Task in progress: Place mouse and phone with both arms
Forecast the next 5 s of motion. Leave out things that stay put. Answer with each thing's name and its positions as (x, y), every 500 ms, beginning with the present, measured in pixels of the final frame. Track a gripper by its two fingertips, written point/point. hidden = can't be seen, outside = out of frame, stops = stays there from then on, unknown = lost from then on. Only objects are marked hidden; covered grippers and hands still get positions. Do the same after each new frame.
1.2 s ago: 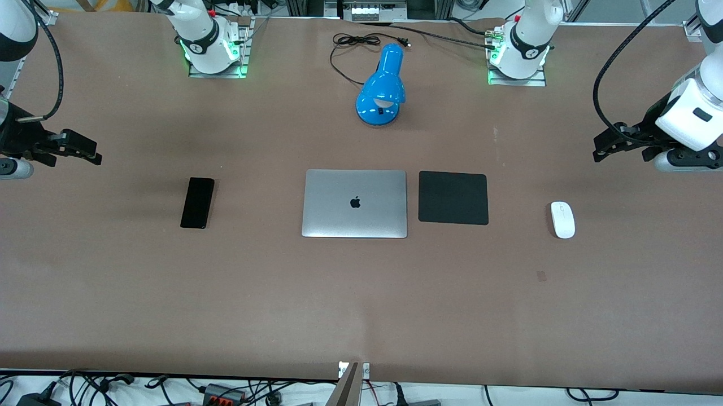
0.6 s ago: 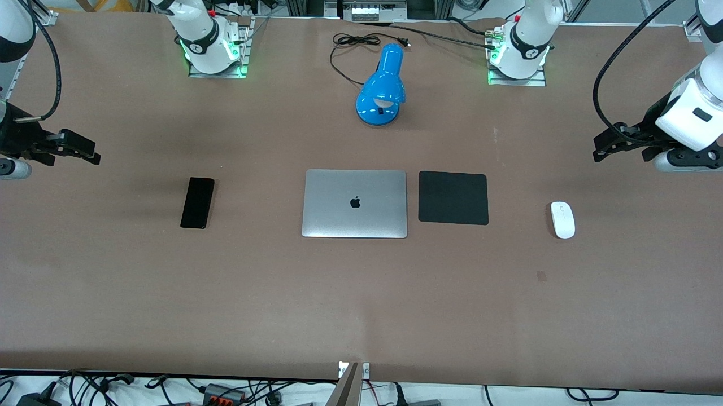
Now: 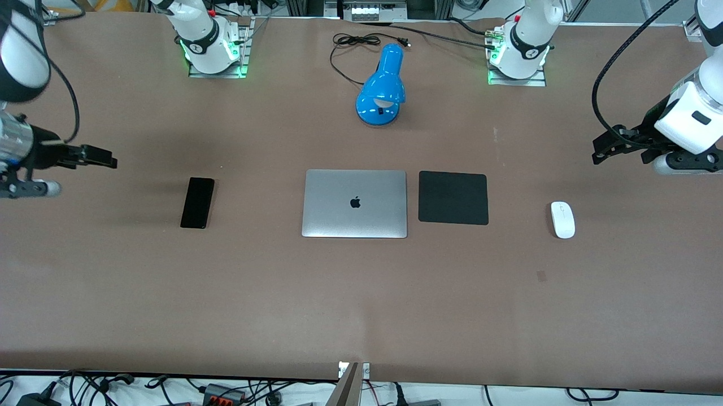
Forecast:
black phone: (198, 203) (198, 203) (198, 203) (198, 203) (198, 203) (198, 203) (199, 203) (203, 202) (208, 202) (243, 201) (258, 203)
white mouse: (563, 220) (563, 220) (563, 220) (563, 220) (563, 220) (563, 220) (553, 216) (522, 205) (492, 193) hidden hidden
robot's left gripper: (596, 160)/(640, 160) (595, 161)/(640, 161) (595, 160)/(638, 159) (587, 177)/(625, 174) (563, 221)/(594, 218) (551, 223)/(579, 223) (550, 222)/(569, 222) (535, 206)/(555, 208) (480, 195)/(499, 198) (452, 187)/(471, 188) (442, 190)/(461, 191)
robot's right gripper: (77, 165)/(114, 164) (138, 188)/(168, 188) (169, 185)/(198, 185) (176, 186)/(204, 188) (183, 188)/(210, 190) (185, 188)/(211, 191) (186, 188)/(213, 191) (188, 189)/(213, 191) (199, 189)/(221, 189) (240, 185)/(262, 186) (247, 189)/(270, 190)

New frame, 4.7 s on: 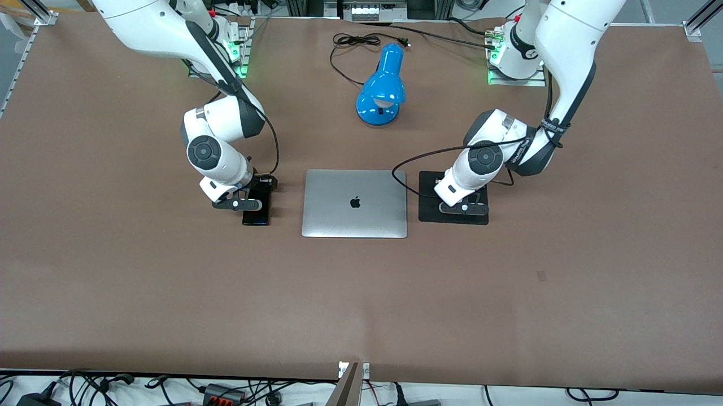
robot's left gripper: (444, 189)/(462, 190) (440, 190)/(466, 190) (476, 199)/(510, 196) (542, 215)/(583, 219) (568, 203)/(613, 209) (588, 205)/(634, 214) (582, 206)/(626, 216) (589, 202)/(634, 210) (596, 180)/(636, 181) (607, 173)/(647, 173) (609, 162)/(652, 164)
robot's right gripper: (247, 186)/(270, 187) (248, 191)/(270, 192) (253, 193)/(276, 194) (252, 198)/(280, 200) (205, 198)/(236, 203) (117, 165)/(151, 170) (105, 163)/(139, 166) (106, 166)/(141, 170) (109, 164)/(145, 170) (66, 164)/(109, 172) (71, 163)/(112, 171)

